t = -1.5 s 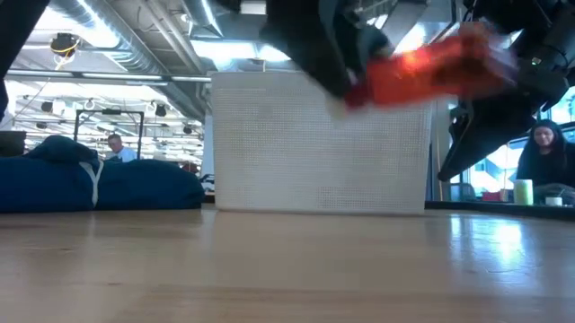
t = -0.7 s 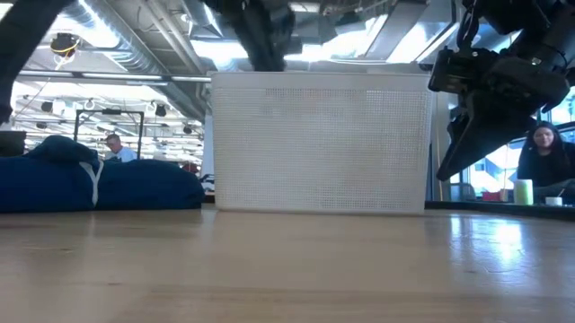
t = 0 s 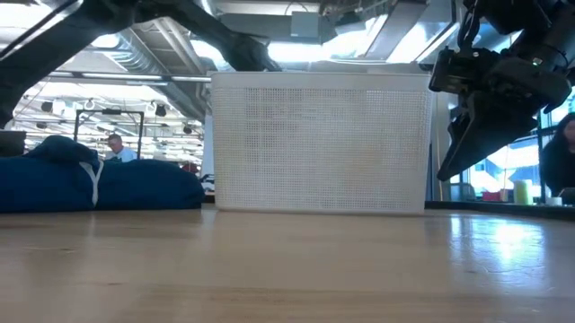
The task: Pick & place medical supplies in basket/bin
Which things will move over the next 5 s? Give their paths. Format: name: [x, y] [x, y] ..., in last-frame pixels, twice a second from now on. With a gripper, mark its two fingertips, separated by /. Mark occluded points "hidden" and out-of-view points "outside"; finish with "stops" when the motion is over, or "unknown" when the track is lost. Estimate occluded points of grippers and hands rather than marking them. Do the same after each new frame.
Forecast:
robot's left gripper: [261, 174]/[261, 178] [259, 171]/[259, 177] [291, 81]/[291, 80] [323, 27]/[314, 20] [275, 31]/[267, 19] [268, 1]/outside [257, 4]/outside [255, 2]/outside [256, 6]/outside [265, 38]/[259, 25] [265, 50]/[259, 38]
robot's right gripper: [449, 172]/[440, 179] [464, 149]/[445, 174] [458, 146]/[449, 167] [493, 135]/[490, 156] [519, 117]/[509, 132] outside outside outside outside outside outside/[562, 188]

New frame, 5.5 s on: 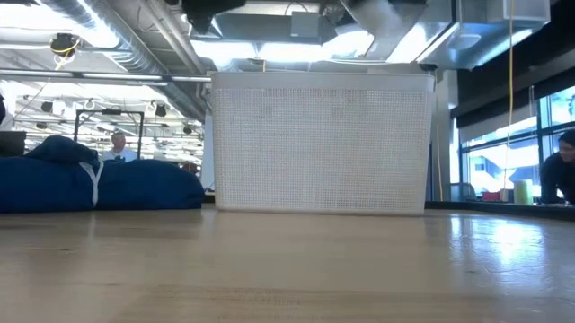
robot's left gripper: [245, 1]/outside outside outside outside [232, 8]/outside [234, 26]/[231, 12] [272, 37]/[267, 18] [345, 21]/outside [433, 80]/[432, 61] [428, 85]/[426, 67] [425, 91]/[422, 76]
robot's right gripper: [351, 9]/[357, 19] [284, 48]/[289, 49] [269, 164]/[272, 160] [268, 182]/[271, 177] [274, 174]/[278, 167] [309, 82]/[315, 87] [412, 47]/[415, 66] outside outside outside outside

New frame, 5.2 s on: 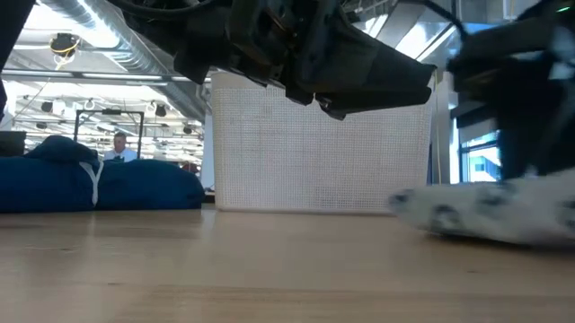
white Vakly package with blue logos: [507, 209] [471, 215] [469, 217] [468, 218] [467, 216] [467, 214] [467, 210] [449, 171] [421, 53] [356, 17] [310, 36]
robot's left gripper: [425, 91]/[422, 75] [394, 151]/[393, 149] [382, 165]/[383, 167] [371, 214]/[369, 219] [371, 216]/[372, 218] [382, 203]/[385, 204] [389, 195]/[391, 197] [368, 142]/[362, 140] outside outside outside
robot's right gripper: [500, 207]/[536, 215] [436, 139]/[462, 157] [474, 179]/[492, 193] [468, 196]/[486, 231] [427, 177]/[444, 220] [421, 163]/[445, 212] [431, 169]/[443, 201] [424, 151]/[430, 179] [366, 29]/[360, 64] outside [308, 36]/[312, 39]

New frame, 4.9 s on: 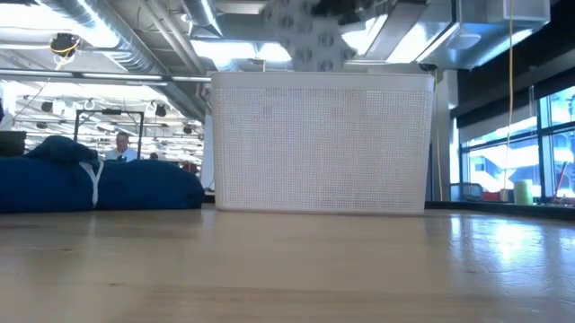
robot's left gripper: outside outside outside outside [238, 4]/[236, 4] [237, 7]/[235, 6] [236, 9]/[234, 9] [225, 21]/[225, 23] outside outside outside
robot's right gripper: [314, 11]/[319, 14] [287, 102]/[290, 105] [295, 111]/[294, 117] [294, 113]/[293, 120] [288, 107]/[287, 115] [287, 112]/[285, 122] [288, 96]/[282, 112] [296, 80]/[295, 96] [344, 20]/[342, 42] outside/[418, 31] [460, 9]/[432, 48]

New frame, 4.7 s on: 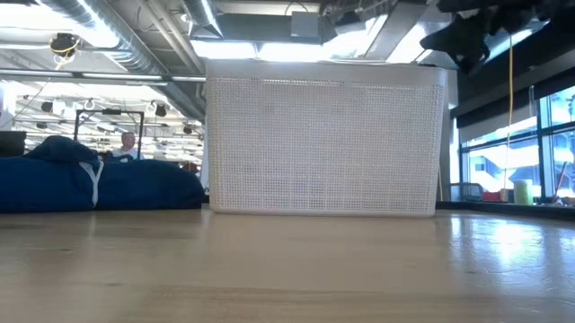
robot's right gripper: [440, 9]/[424, 44] [467, 30]/[437, 67] [464, 21]/[434, 59] [463, 21]/[433, 58] [465, 25]/[433, 60] stops

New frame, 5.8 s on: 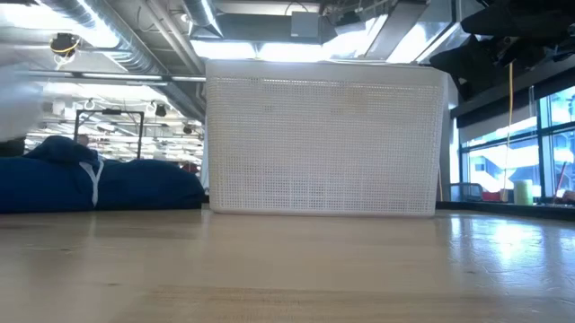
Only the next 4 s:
white aspirin bottle: [13, 99] [160, 130] [308, 162] [425, 187] [505, 204] [510, 204] [505, 203] [498, 203] [492, 204]
robot's left gripper: outside [253, 26]/[265, 16] [288, 40]/[293, 35] [296, 64]/[297, 62] [335, 25]/[329, 12] [383, 113]/[375, 106] [326, 182]/[315, 182] [205, 202]/[190, 200] [148, 213]/[126, 209]
robot's right gripper: [463, 27]/[432, 61] [440, 43]/[419, 67] [432, 53]/[417, 75] [419, 61]/[410, 82] [441, 84]/[431, 107] [477, 156]/[483, 164] [468, 201]/[475, 201] [469, 217]/[474, 219] [464, 219]/[465, 220]

